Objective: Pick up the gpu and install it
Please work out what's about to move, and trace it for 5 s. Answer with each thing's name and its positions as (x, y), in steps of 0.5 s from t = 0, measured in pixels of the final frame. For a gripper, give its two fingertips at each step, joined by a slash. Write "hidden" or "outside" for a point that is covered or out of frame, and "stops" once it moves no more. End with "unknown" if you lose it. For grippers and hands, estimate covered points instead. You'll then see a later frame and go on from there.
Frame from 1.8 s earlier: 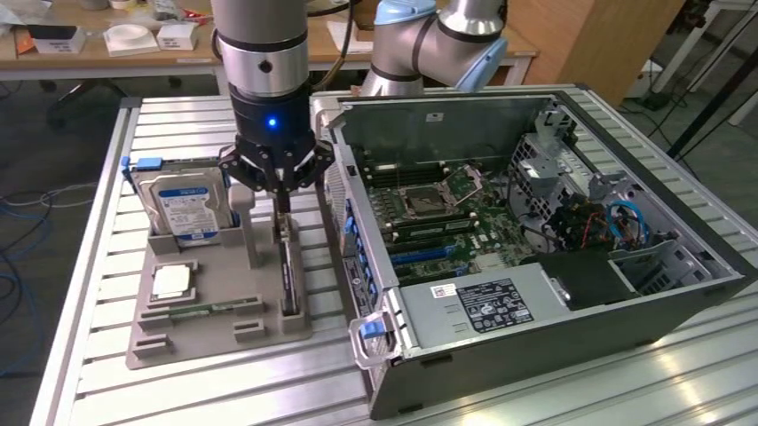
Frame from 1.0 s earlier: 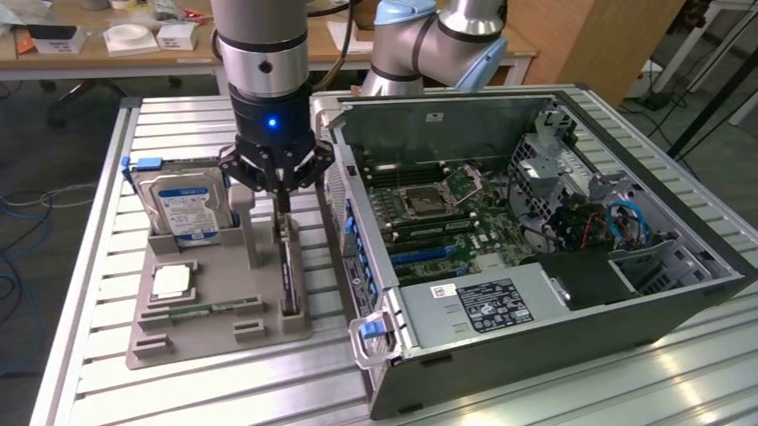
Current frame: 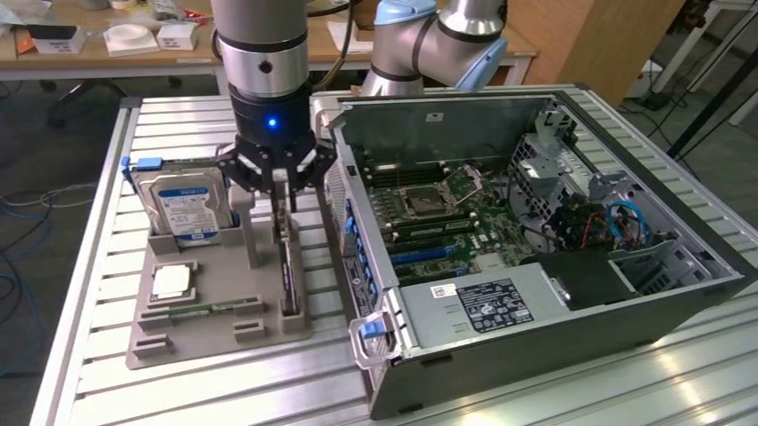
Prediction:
gripper: (291, 208)/(278, 209) (295, 208)/(273, 210) (298, 213)/(272, 215) (300, 221)/(274, 224) (301, 229)/(275, 231) (302, 235)/(275, 237) (303, 239)/(276, 242) (303, 243)/(277, 246) stops

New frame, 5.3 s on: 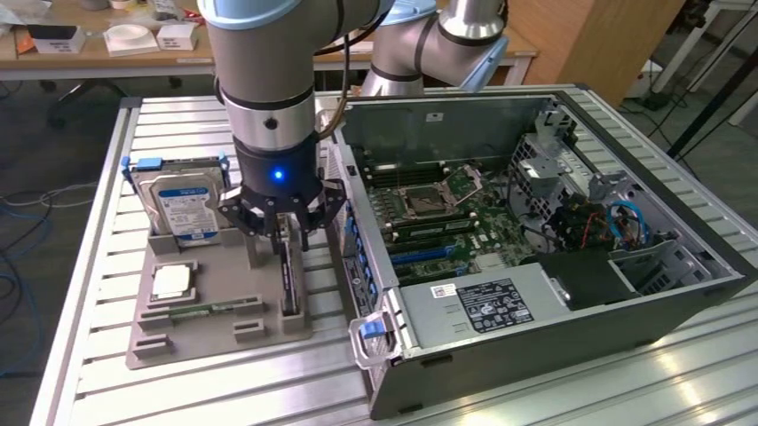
gripper: (304, 247)/(278, 250) (304, 247)/(278, 250) (303, 251)/(278, 254) (298, 256)/(273, 259) (299, 259)/(274, 262) (298, 259)/(274, 262) stops

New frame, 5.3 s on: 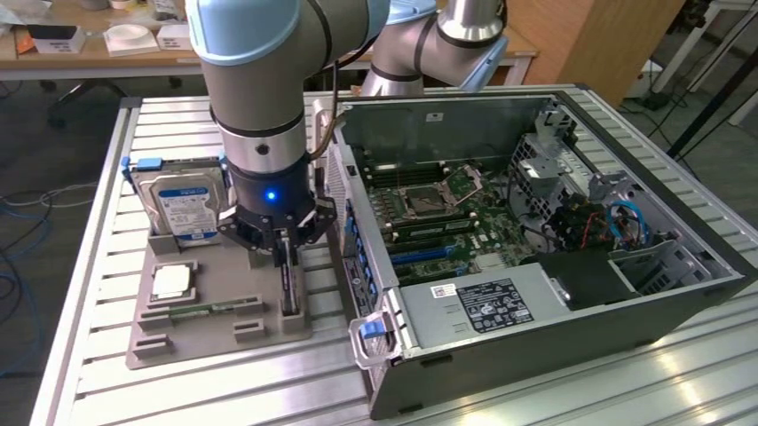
graphics card: (288, 265) (287, 260) (286, 254) (285, 248) (284, 235) (283, 221) (282, 208) (281, 194) (280, 186) stops
gripper: (293, 261)/(280, 263) (293, 259)/(280, 261) (292, 251)/(279, 252) (291, 239)/(277, 241) (290, 227)/(276, 229) (289, 214)/(274, 216) (288, 201)/(273, 202) (287, 186)/(271, 187) (286, 172)/(269, 174) stops

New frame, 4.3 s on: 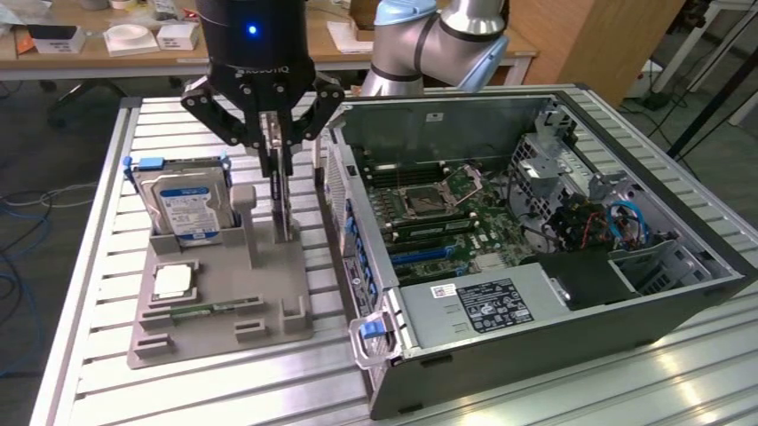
graphics card: (280, 181) (280, 181) (279, 178) (278, 171) (276, 158) (275, 142) (275, 129) (278, 129) (285, 129) (296, 128) (309, 128)
gripper: (286, 172)/(269, 173) (286, 172)/(269, 173) (286, 172)/(269, 173) (285, 163)/(268, 165) (284, 149)/(267, 150) (283, 132)/(265, 133) (282, 124)/(264, 125) (283, 124)/(265, 125) (292, 123)/(274, 124) (302, 123)/(284, 123) (314, 122)/(296, 123)

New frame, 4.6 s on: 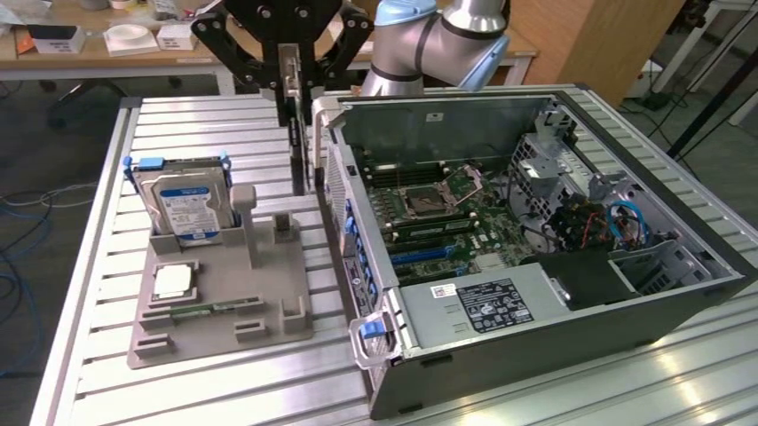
graphics card: (298, 128) (312, 128) (326, 128) (340, 129) (354, 129) (364, 129) (373, 130) (383, 130) (392, 130) (399, 130) (405, 130)
gripper: (304, 122)/(286, 123) (317, 122)/(299, 122) (331, 121)/(313, 121) (345, 120)/(328, 120) (359, 119)/(342, 120) (371, 118)/(354, 119) (381, 117)/(365, 118) (389, 117)/(373, 117) (395, 116)/(379, 117) (400, 116)/(384, 117) (406, 116)/(390, 116)

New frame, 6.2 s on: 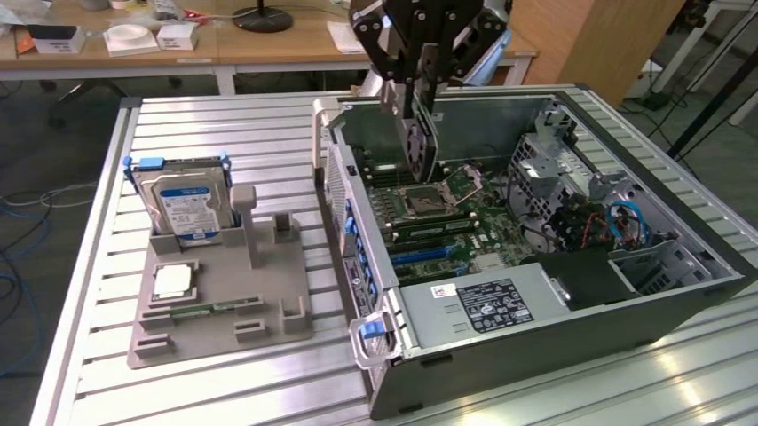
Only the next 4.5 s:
graphics card: (419, 130) (425, 130) (431, 130) (436, 130) (442, 130) (447, 130) (451, 130) (456, 129) (461, 129) (467, 129)
gripper: (420, 115)/(405, 115) (426, 114)/(411, 115) (432, 114)/(417, 115) (437, 113)/(422, 114) (442, 113)/(428, 114) (447, 113)/(433, 113) (452, 112)/(437, 113) (457, 112)/(442, 113) (461, 112)/(446, 113) (465, 112)/(451, 112)

